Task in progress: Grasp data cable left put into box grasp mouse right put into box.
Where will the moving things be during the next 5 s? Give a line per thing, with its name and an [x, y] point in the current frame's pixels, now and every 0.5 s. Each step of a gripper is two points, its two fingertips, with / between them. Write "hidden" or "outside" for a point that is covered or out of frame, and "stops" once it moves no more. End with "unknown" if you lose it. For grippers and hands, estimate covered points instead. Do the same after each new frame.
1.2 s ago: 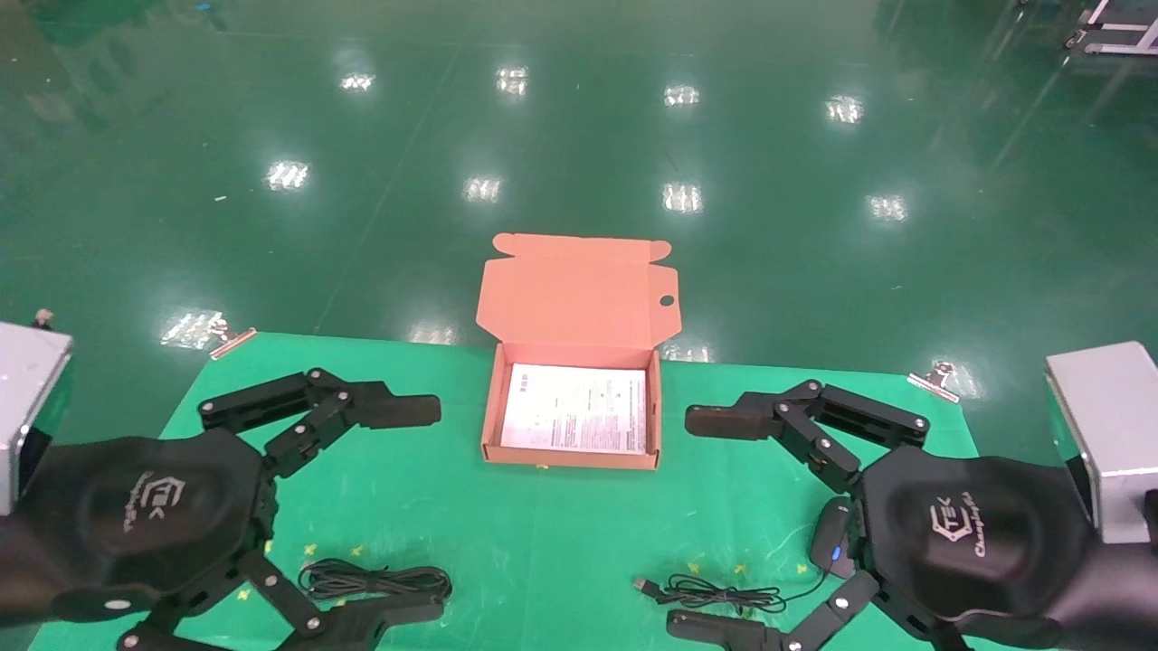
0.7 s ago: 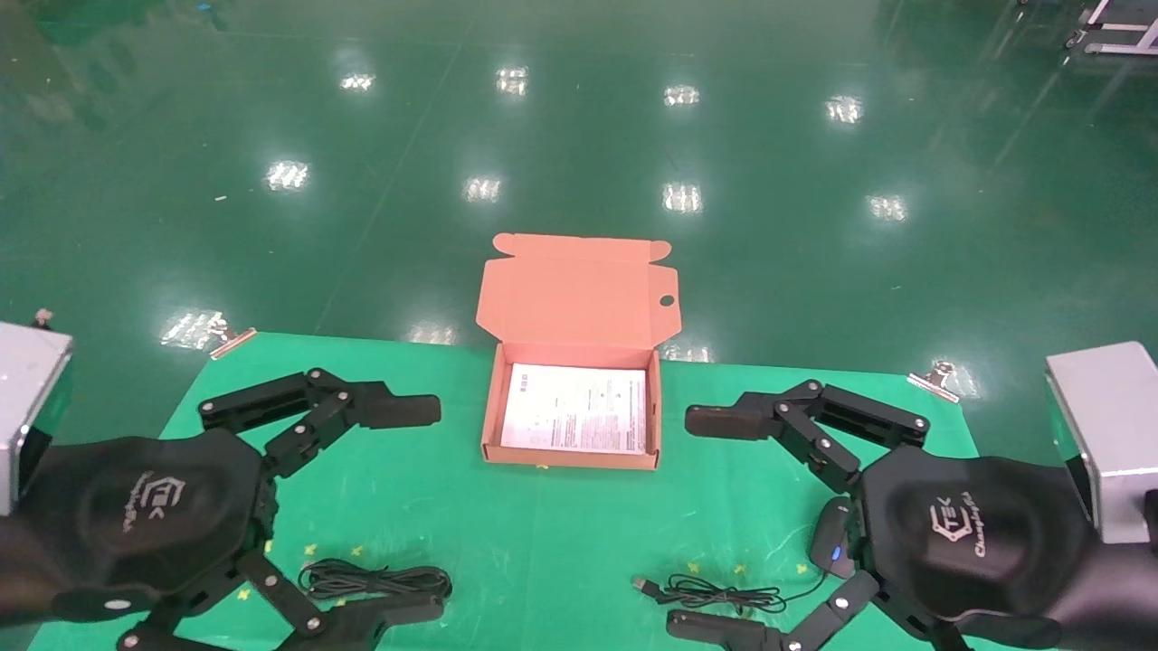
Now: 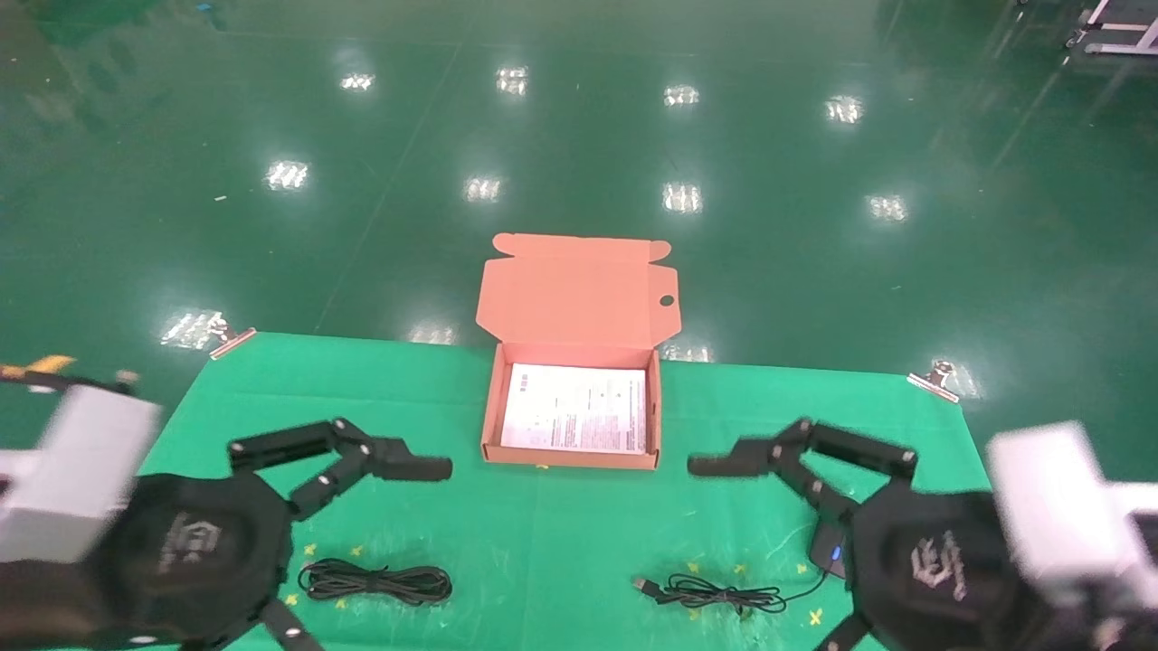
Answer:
coiled black data cable: [376, 582] [376, 582] [376, 582] [376, 582] [376, 582] [376, 582] [376, 582] [378, 582] [379, 580] [376, 570] [397, 375]
black wired mouse: [836, 539] [836, 539] [836, 539] [836, 539] [836, 539] [836, 539] [836, 539] [836, 539] [836, 538] [838, 533] [744, 327]
robot's left gripper: [433, 649]/[443, 500] outside/[421, 570] outside/[369, 562] [348, 638]/[365, 554] [359, 630]/[365, 555] [369, 630]/[368, 559] [370, 631]/[369, 563] [372, 623]/[371, 570] [374, 608]/[374, 584] [369, 565]/[368, 555] [380, 389]/[379, 380]
robot's right gripper: outside/[703, 509] outside/[731, 562] outside/[741, 591] [813, 647]/[768, 570] outside/[757, 579] [764, 649]/[738, 574] [759, 646]/[736, 574] [754, 636]/[737, 584] [746, 620]/[740, 600] [766, 531]/[765, 525] [730, 264]/[731, 259]

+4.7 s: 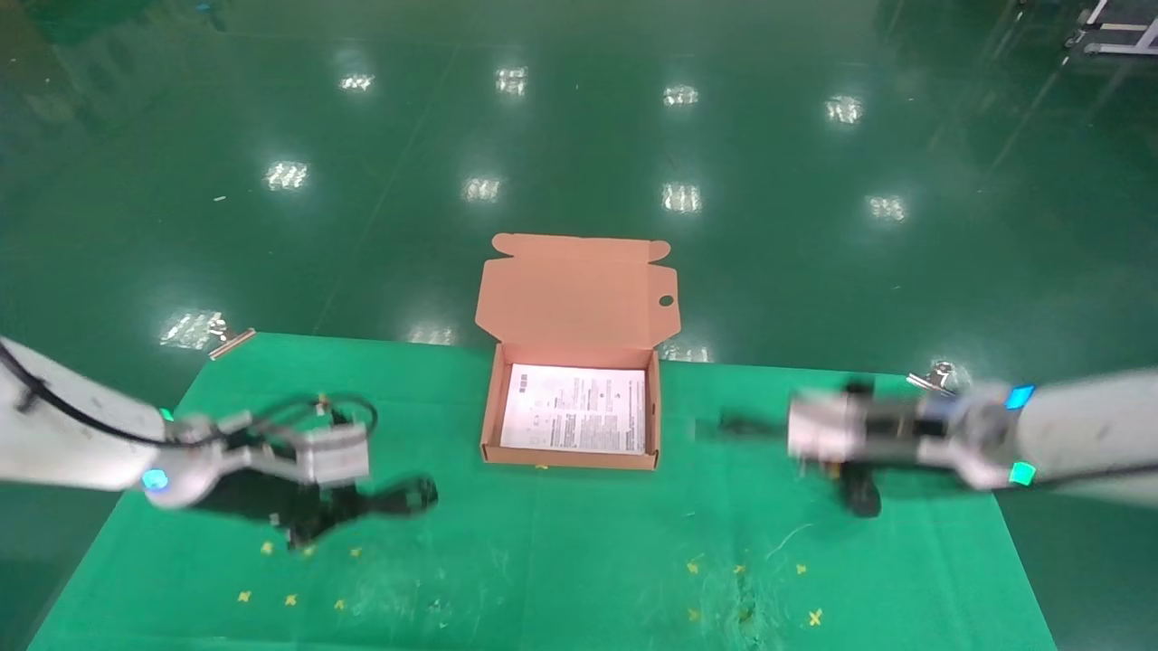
coiled black data cable: [367, 503] [416, 289] [431, 179] [356, 228] [308, 246] [325, 254] [342, 263] [404, 288] [532, 337] [574, 360] [580, 382]
black wired mouse: [858, 481] [668, 224] [608, 228] [601, 262] [568, 338] [561, 375] [554, 412] [552, 434] stops
robot's left gripper: [365, 506]/[365, 496] [401, 313]/[400, 303] [404, 216]/[402, 206] [330, 252]/[327, 242] [284, 270]/[282, 260] [284, 270]/[281, 261] [295, 275]/[292, 266] [415, 315]/[413, 306] [532, 354]/[532, 346] [564, 371]/[564, 362] [557, 350]/[557, 333]
robot's right gripper: [776, 430]/[776, 425] [669, 176]/[670, 171] [588, 110]/[589, 104] [567, 171]/[568, 166] [525, 262]/[525, 257] [528, 338]/[530, 334] [557, 361]/[558, 356] [599, 352]/[605, 338] [701, 316]/[718, 276] [734, 323]/[761, 260] [742, 301]/[773, 230]

